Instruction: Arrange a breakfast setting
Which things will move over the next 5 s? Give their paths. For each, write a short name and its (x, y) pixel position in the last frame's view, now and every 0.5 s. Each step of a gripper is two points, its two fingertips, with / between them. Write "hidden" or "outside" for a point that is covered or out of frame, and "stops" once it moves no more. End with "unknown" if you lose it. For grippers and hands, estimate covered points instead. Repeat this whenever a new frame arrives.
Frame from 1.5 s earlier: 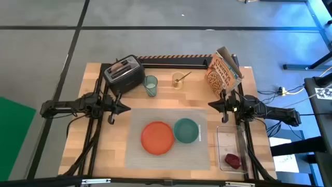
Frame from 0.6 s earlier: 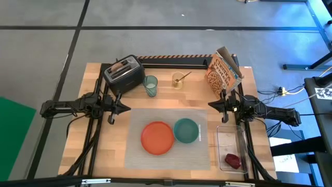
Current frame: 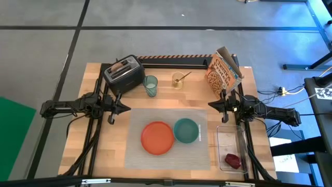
robot's left gripper: (131, 109)/(131, 109) (131, 109)/(131, 109) (131, 109)/(131, 109) (131, 109)/(131, 109) (130, 108)/(130, 108) (128, 99)/(128, 99) (133, 89)/(133, 90) (139, 74)/(141, 78) (147, 78)/(148, 82) stops
robot's right gripper: (208, 104)/(208, 104) (208, 104)/(208, 104) (210, 94)/(210, 94) (211, 93)/(211, 93) (216, 85)/(216, 85) (212, 89)/(212, 89) (221, 73)/(221, 72) (223, 63)/(231, 59) (232, 72)/(240, 69) (232, 75)/(238, 72) (231, 79)/(232, 78)

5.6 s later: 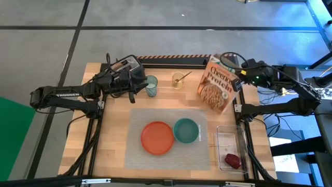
orange Cheerios cereal box: (220, 84) (223, 94) (223, 95) (222, 94) (222, 94) (222, 94) (222, 94) (222, 94) (222, 94) (222, 93) (222, 91)
robot's left gripper: (148, 79)/(149, 84) (148, 79)/(149, 84) (149, 79)/(150, 84) (153, 83)/(154, 88) (153, 85)/(154, 89) (153, 82)/(154, 87) (153, 84)/(154, 89) (154, 84)/(155, 89) (174, 88)/(174, 93) (191, 92)/(191, 96) (196, 94)/(196, 99)
robot's right gripper: (235, 72)/(235, 72) (231, 83)/(232, 83) (230, 85)/(240, 84) (220, 77)/(229, 76) (217, 75)/(224, 74) (219, 64)/(225, 66) (214, 74)/(220, 75) (211, 96)/(217, 97) (214, 110)/(220, 112) (221, 114)/(227, 117) (215, 115)/(221, 117)

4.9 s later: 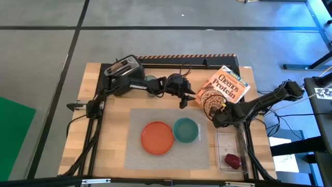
orange Cheerios cereal box: (223, 91) (219, 91) (217, 90) (216, 89) (216, 89) (214, 89) (213, 89) (213, 89) (214, 88) (214, 87) (212, 85)
robot's left gripper: (195, 94)/(196, 99) (196, 93)/(196, 97) (195, 92)/(196, 97) (194, 91)/(195, 95) (193, 91)/(193, 96) (190, 95)/(190, 99) (188, 96)/(189, 100) (188, 96)/(188, 100) (188, 95)/(188, 99) (187, 91)/(188, 95) (187, 85)/(187, 90)
robot's right gripper: (216, 117)/(221, 119) (213, 113)/(219, 115) (209, 107)/(214, 109) (211, 108)/(217, 111) (215, 102)/(220, 106) (213, 102)/(217, 106) (214, 103)/(218, 107) (216, 103)/(217, 104) (217, 102)/(217, 102) (221, 96)/(221, 96) (221, 95)/(221, 95)

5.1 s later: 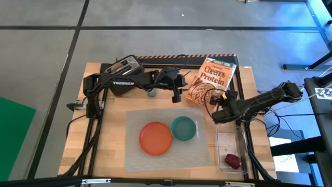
orange Cheerios cereal box: (211, 84) (209, 75) (207, 66) (205, 58) (198, 65) (196, 70) (195, 69) (195, 66) (196, 71) (197, 76) (197, 84)
robot's left gripper: (187, 85)/(188, 90) (185, 75)/(186, 80) (178, 61)/(180, 67) (179, 55)/(182, 65) (184, 62)/(184, 72) (184, 73)/(184, 74) (185, 75)/(185, 75) (184, 71)/(184, 71) (185, 78)/(185, 78) (185, 78)/(185, 78) (180, 81)/(180, 85)
robot's right gripper: (221, 95)/(221, 95) (222, 81)/(222, 81) (227, 69)/(227, 69) (228, 70)/(228, 70) (223, 76)/(223, 76) (218, 79)/(220, 77) (221, 84)/(227, 71) (225, 78)/(230, 63) (212, 82)/(219, 68) (213, 84)/(214, 79) (216, 83)/(216, 82)

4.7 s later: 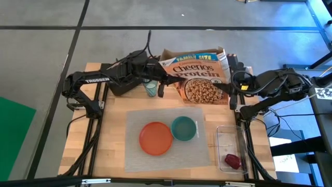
orange Cheerios cereal box: (198, 77) (197, 89) (195, 101) (201, 118) (212, 136) (218, 143) (217, 144) (213, 141) (210, 139) (208, 136) (207, 134)
teal bowl: (183, 128) (183, 128) (183, 128) (183, 128) (183, 128) (184, 129) (183, 126) (180, 123) stops
robot's left gripper: (185, 77)/(185, 78) (172, 84)/(173, 90) (143, 79)/(147, 86) (136, 80)/(139, 87) (133, 81)/(137, 89) stops
robot's right gripper: (213, 84)/(213, 82) (215, 91)/(215, 91) (209, 105)/(209, 105) (209, 118)/(209, 118) (215, 132)/(215, 132) (221, 140)/(221, 140) (218, 140)/(218, 140) (216, 138)/(216, 138) (212, 135)/(212, 135) stops

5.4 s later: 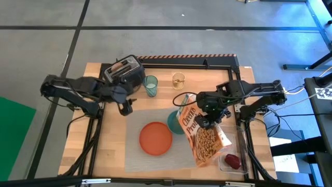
robot's left gripper: (134, 93)/(137, 100) (137, 107)/(139, 113) (139, 114)/(140, 120) stops

